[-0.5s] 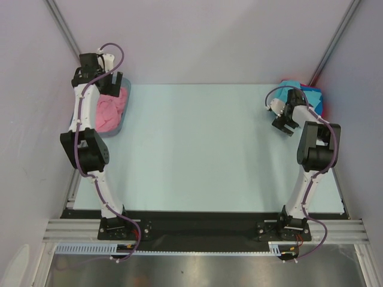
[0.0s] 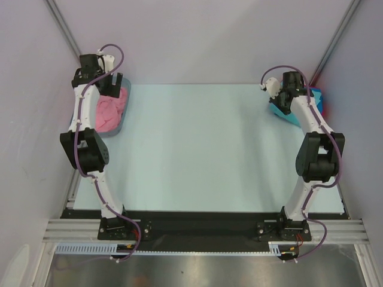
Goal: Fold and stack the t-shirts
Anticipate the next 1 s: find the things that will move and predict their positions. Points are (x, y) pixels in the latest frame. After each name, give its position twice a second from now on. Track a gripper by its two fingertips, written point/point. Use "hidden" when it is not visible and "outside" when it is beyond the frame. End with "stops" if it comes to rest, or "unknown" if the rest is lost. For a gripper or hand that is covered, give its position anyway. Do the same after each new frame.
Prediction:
robot's left gripper: (97, 90)/(117, 94) (107, 93)/(126, 95) (115, 92)/(132, 95)
robot's right gripper: (286, 111)/(288, 109) (266, 106)/(274, 102) (252, 93)/(263, 90)

